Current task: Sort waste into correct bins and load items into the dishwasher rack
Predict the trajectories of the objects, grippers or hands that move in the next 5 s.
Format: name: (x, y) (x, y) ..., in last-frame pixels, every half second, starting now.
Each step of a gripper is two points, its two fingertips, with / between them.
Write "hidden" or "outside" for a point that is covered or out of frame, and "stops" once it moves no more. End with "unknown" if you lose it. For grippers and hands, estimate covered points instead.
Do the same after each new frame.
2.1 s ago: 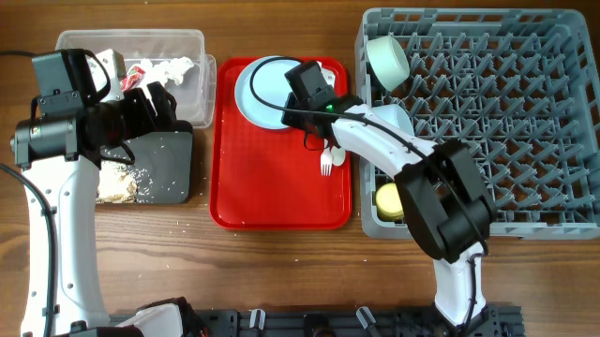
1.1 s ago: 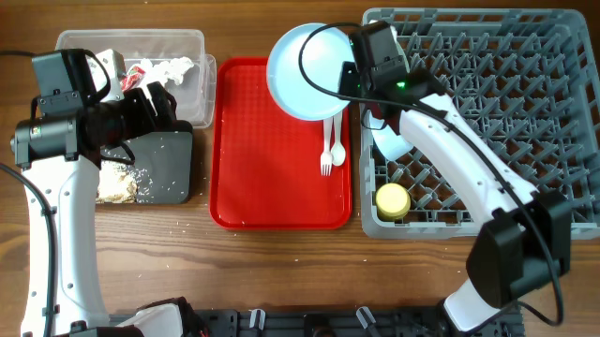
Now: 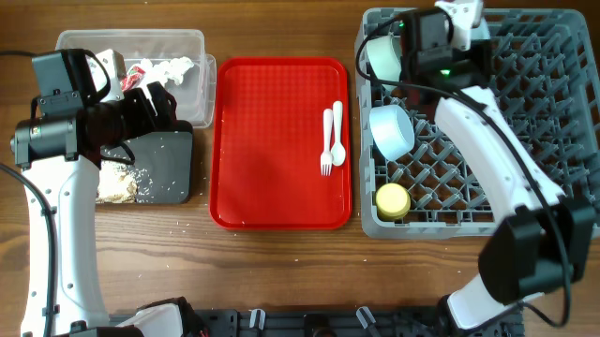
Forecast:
robot's right gripper: (489, 51)/(489, 51) (467, 54)/(477, 53) (478, 50)/(479, 50) (491, 56)/(491, 56) (494, 59)/(495, 59) (451, 57)/(481, 69) (420, 44)/(472, 52) (325, 75)/(361, 76) (313, 124)/(347, 122) (314, 131)/(345, 131) (314, 123)/(344, 123)

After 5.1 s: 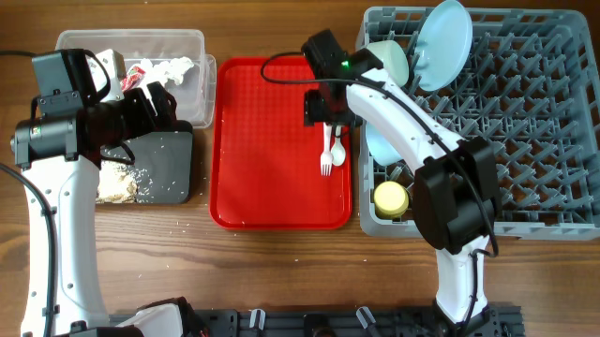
white plastic fork: (326, 142) (325, 142) (323, 142) (319, 140) (317, 141) (351, 124) (396, 139) (432, 161) (437, 171) stops
white plastic spoon: (337, 134) (335, 134) (333, 135) (324, 133) (317, 133) (348, 114) (391, 131) (426, 153) (423, 159) stops
robot's right gripper: (313, 117)/(343, 117) (318, 124)/(346, 125) (317, 130)/(341, 130) (318, 129)/(320, 129) (314, 132)/(316, 132) (334, 111)/(336, 111) (442, 104)/(444, 104) (436, 134)/(457, 136) (423, 79)/(452, 79) (414, 75)/(463, 85) (438, 48)/(493, 61)

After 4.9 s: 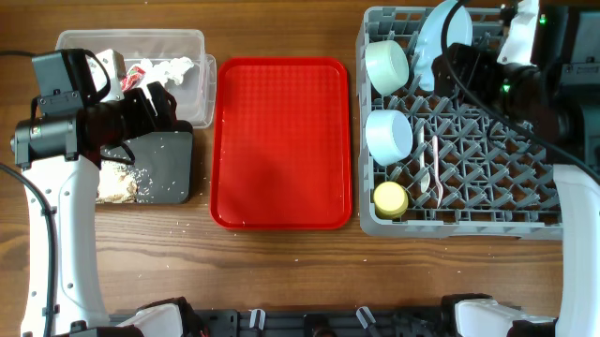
robot's left gripper: (128, 118)/(174, 102) (128, 118)/(174, 102) (128, 118)/(174, 102) (128, 118)/(174, 102) (128, 118)/(174, 102) (127, 118)/(174, 102) (129, 127)/(183, 125) (145, 166)/(198, 169) (143, 169)/(196, 171) (142, 169)/(195, 171) (150, 174)/(200, 175)
robot's right gripper: (435, 62)/(489, 74) (459, 62)/(514, 73) (445, 152)/(491, 161) (429, 170)/(475, 171) stops

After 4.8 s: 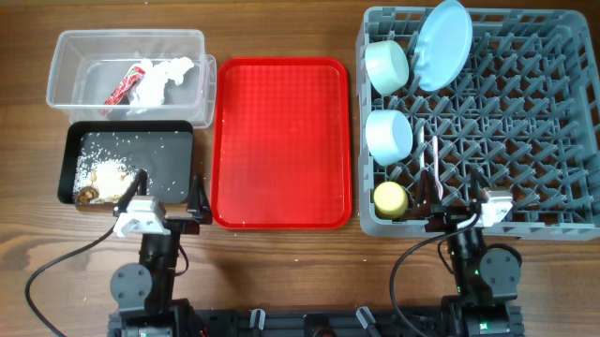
robot's left gripper: (145, 171)/(197, 172) (157, 178)/(206, 179) stops

